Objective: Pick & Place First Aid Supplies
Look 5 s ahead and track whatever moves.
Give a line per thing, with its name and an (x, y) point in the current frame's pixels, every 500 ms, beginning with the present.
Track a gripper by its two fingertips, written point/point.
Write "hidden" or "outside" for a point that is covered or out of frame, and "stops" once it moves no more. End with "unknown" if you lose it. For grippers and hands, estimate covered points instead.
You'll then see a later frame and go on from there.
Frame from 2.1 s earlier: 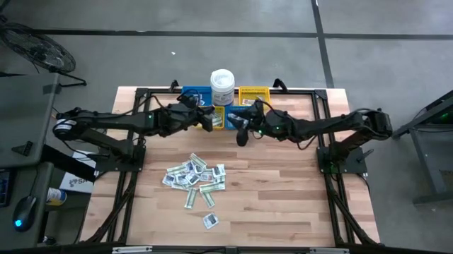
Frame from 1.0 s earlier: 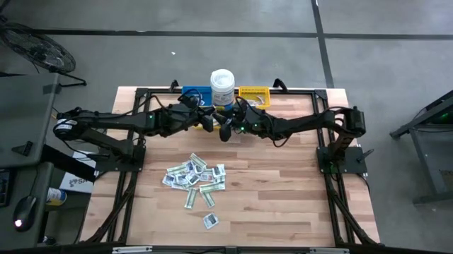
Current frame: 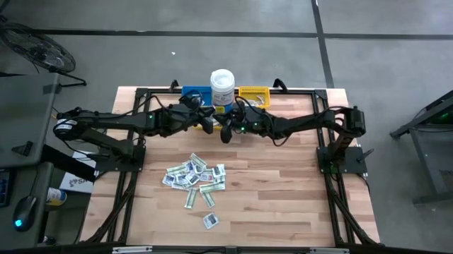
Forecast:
robot's left gripper: (213, 108)/(214, 108) (201, 99)/(206, 103) (191, 102)/(196, 106) (190, 104)/(195, 107) (189, 107)/(194, 110) (191, 112)/(196, 116) (189, 132)/(194, 135) (192, 143)/(196, 146) (188, 154)/(193, 155) (189, 158)/(193, 159) (191, 158)/(195, 158)
robot's right gripper: (213, 116)/(213, 116) (223, 112)/(223, 112) (254, 103)/(254, 103) (258, 99)/(258, 99) (260, 100)/(260, 100) (259, 101)/(261, 98) (260, 95)/(264, 91) (260, 96)/(263, 92) (259, 101)/(262, 97) stops

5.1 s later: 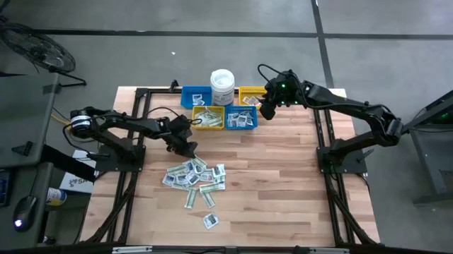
long wrapped bandage: (198, 161) (200, 159) (209, 136) (211, 126) (211, 121) stops
robot's left gripper: (192, 157)/(195, 158) (194, 155)/(194, 155) (203, 135)/(203, 135) (203, 121)/(203, 121) (200, 118)/(200, 118) (201, 117)/(203, 117) (197, 112)/(203, 113) (201, 114)/(206, 116) (191, 131)/(195, 135) (174, 158)/(178, 162) (165, 164)/(170, 165)

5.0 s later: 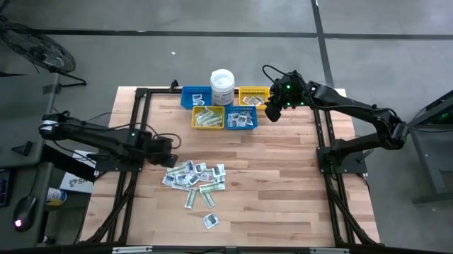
robot's left gripper: (165, 164)/(170, 165) (163, 169)/(168, 169) (166, 172)/(171, 172) (166, 171)/(171, 171) (165, 167)/(170, 167) (165, 168)/(170, 168) (166, 169)/(171, 169) (167, 171)/(172, 171) (169, 171)/(173, 172) stops

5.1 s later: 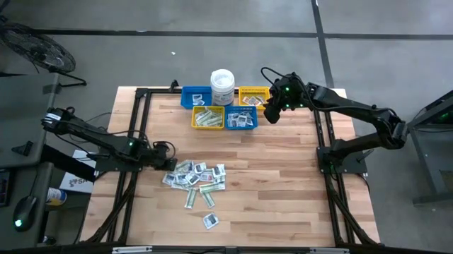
long wrapped bandage: (181, 165) (189, 155) (191, 130) (201, 122) (206, 119) stops
robot's left gripper: (173, 168)/(173, 168) (181, 156)/(181, 156) (183, 132)/(183, 132) (193, 126)/(193, 126) (199, 123)/(199, 123) (204, 118)/(204, 118) (202, 117)/(202, 117) (200, 111)/(203, 114) (197, 110)/(201, 114) (182, 130)/(186, 133) (179, 150)/(181, 154)

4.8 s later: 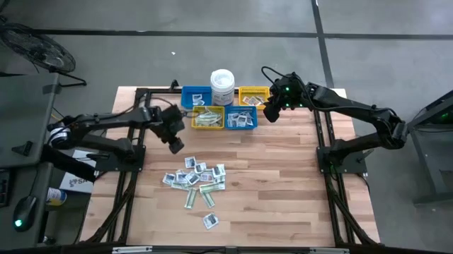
square wipe packet: (190, 162) (190, 162) (190, 162) (190, 162) (190, 163) (190, 164) (190, 159) (193, 140) (194, 116) (192, 98) (193, 96)
robot's left gripper: (178, 144)/(181, 148) (182, 153)/(184, 157) (192, 152)/(193, 157) (191, 157)/(192, 162) (192, 160)/(192, 164) (192, 161)/(192, 161) (190, 155)/(190, 155) (193, 136)/(193, 136) (190, 108)/(190, 108) (187, 92)/(187, 92) (187, 91)/(187, 91)

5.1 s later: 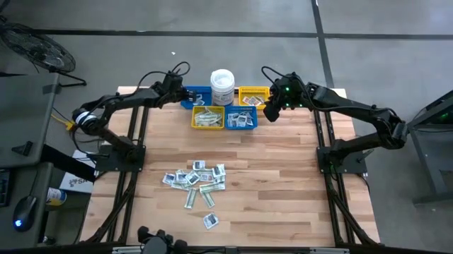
robot's left gripper: (187, 92)/(187, 92) (188, 93)/(190, 93) (186, 105)/(189, 106) (172, 134)/(174, 135) (167, 160)/(170, 161) (171, 173)/(174, 174) (172, 171)/(177, 171) (178, 175)/(185, 176) (181, 177)/(184, 177) (182, 178)/(182, 178) (185, 172)/(185, 172)

